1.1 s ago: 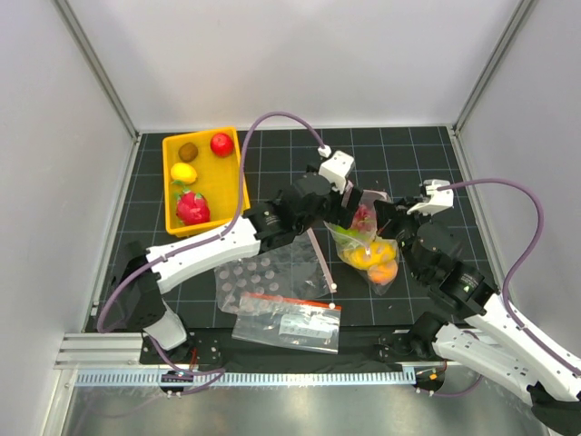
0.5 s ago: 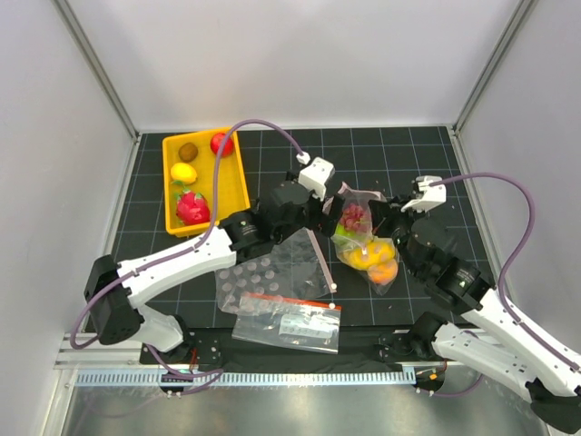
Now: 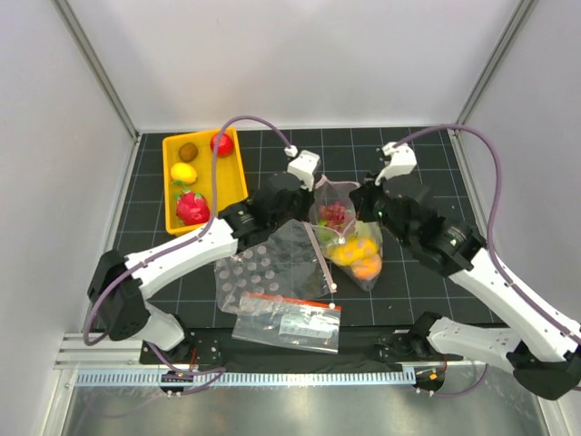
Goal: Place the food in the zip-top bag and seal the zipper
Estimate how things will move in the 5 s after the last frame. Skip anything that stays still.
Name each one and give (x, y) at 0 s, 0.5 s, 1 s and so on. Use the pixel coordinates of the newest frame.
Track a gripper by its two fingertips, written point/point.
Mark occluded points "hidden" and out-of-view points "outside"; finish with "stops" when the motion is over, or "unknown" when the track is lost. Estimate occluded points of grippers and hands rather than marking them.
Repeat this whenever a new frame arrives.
clear zip-top bag filled with fruit: (347, 233) (309, 220) (301, 218) (299, 218) (302, 219) (316, 232) (318, 238) (317, 239) (317, 240) (314, 241) (323, 259)
clear zip-top bag with white dots: (272, 266) (255, 270) (253, 270) (253, 270) (253, 270) (247, 271) (243, 269) (243, 269) (243, 269) (243, 269) (240, 272)
robot's left gripper: (314, 199)/(314, 199) (294, 192)/(294, 192) (282, 189)/(282, 189) (281, 190)/(281, 190) (276, 190)/(281, 191) (264, 187)/(294, 201) (289, 197)/(311, 233) (330, 228)/(328, 257) (333, 246)/(327, 266) (334, 257)/(334, 258) (340, 248)/(340, 249)
robot's right gripper: (353, 194)/(353, 194) (314, 204)/(340, 196) (316, 242)/(331, 228) (304, 245)/(313, 233) (316, 235)/(316, 235) (334, 227)/(334, 227) (330, 243)/(330, 243) (329, 254)/(329, 254) (328, 258)/(328, 258) (328, 259)/(328, 259) (339, 255)/(339, 255)

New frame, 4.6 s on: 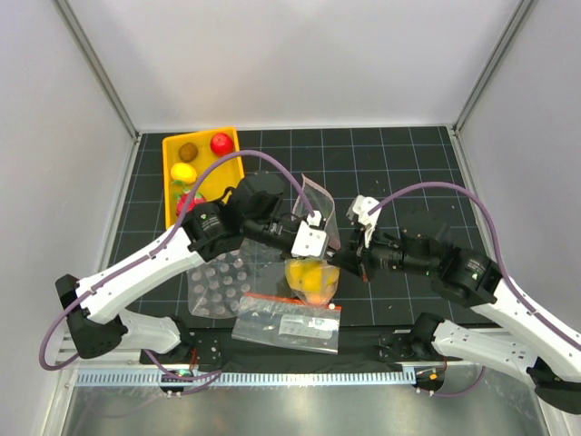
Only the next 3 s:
clear zip-top bag filled with fruit: (313, 243) (327, 265) (339, 272) (347, 256) (339, 252) (313, 240) (286, 227)
robot's left gripper: (334, 257)/(334, 258) (341, 243)/(341, 244) (328, 226)/(328, 227) (300, 210)/(301, 211) (283, 215)/(284, 216) (252, 206)/(252, 207) (233, 188)/(236, 189)
robot's right gripper: (328, 259)/(328, 259) (348, 253)/(348, 253) (376, 236)/(376, 236) (391, 222)/(391, 222) (391, 223)/(391, 223) (355, 216)/(355, 216) (328, 194)/(328, 194)

